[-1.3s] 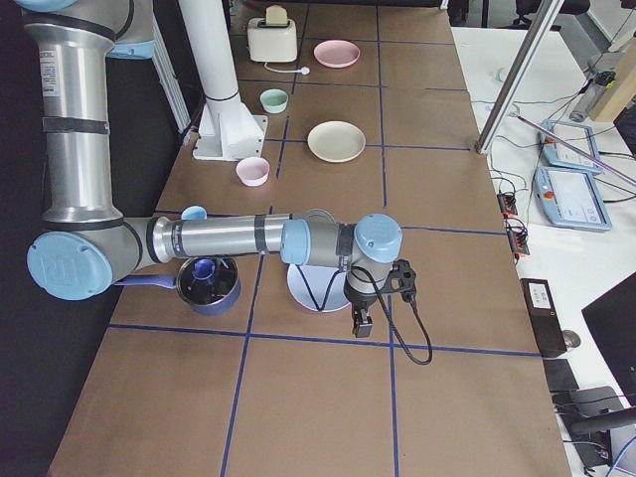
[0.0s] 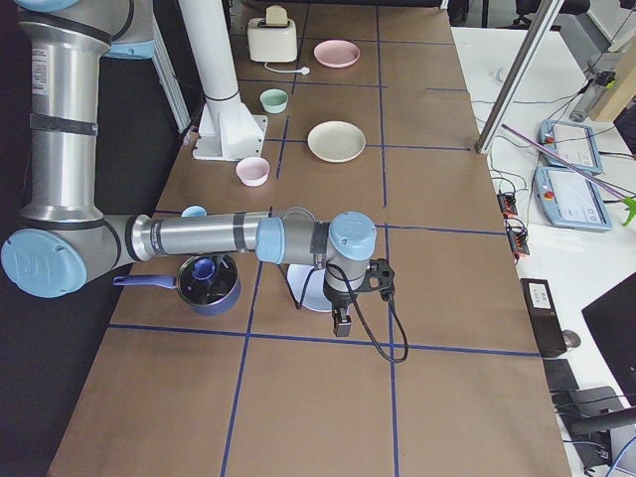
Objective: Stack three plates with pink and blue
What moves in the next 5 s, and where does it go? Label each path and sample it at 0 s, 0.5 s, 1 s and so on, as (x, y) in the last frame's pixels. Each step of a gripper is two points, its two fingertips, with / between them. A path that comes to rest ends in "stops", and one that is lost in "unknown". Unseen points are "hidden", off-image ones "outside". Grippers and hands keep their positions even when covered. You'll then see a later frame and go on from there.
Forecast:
pink plate: (337, 54) (337, 54) (337, 54) (337, 54) (348, 58) (360, 64) (360, 86) (352, 118) (345, 129) (338, 137) (336, 140)
left gripper (near arm): (342, 336)/(342, 330) (342, 334)/(342, 328) (343, 333)/(343, 327) (344, 331)/(344, 325) (344, 329)/(344, 323) (345, 327)/(345, 321) (345, 324)/(345, 318) (346, 320)/(346, 314) (347, 314)/(347, 308) (348, 308)/(348, 302) (345, 309)/(345, 303)
right gripper (far arm): outside outside outside (341, 44)/(341, 40) (350, 48)/(350, 44) (360, 52)/(360, 49) (359, 73)/(359, 70) (350, 105)/(350, 102) (348, 102)/(348, 99) (346, 98)/(346, 94) (348, 92)/(348, 88)

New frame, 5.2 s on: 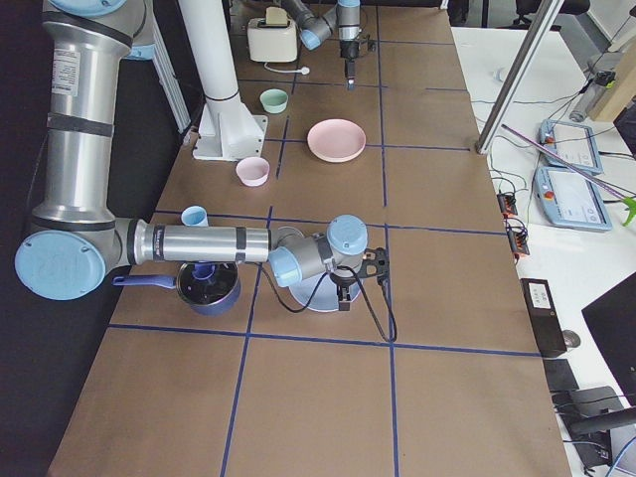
light blue plate: (324, 283) (324, 278) (325, 272) (335, 228) (349, 170) (352, 140) (343, 139) (336, 138) stops
left gripper (near arm): (344, 311)/(344, 305) (337, 316)/(337, 310) (331, 321)/(331, 316) (336, 271)/(336, 266) (345, 202)/(345, 198) (348, 167)/(348, 163) (345, 170)/(345, 165) (345, 181)/(345, 175) (359, 222)/(359, 217) (363, 258)/(363, 252) (359, 288)/(359, 283)
right gripper (far arm): (350, 89)/(350, 85) (351, 89)/(351, 85) (352, 89)/(352, 85) (352, 87)/(352, 83) (353, 85)/(353, 81) (355, 83)/(355, 79) (360, 81)/(360, 77) (364, 74)/(364, 70) (364, 56)/(364, 52) outside outside

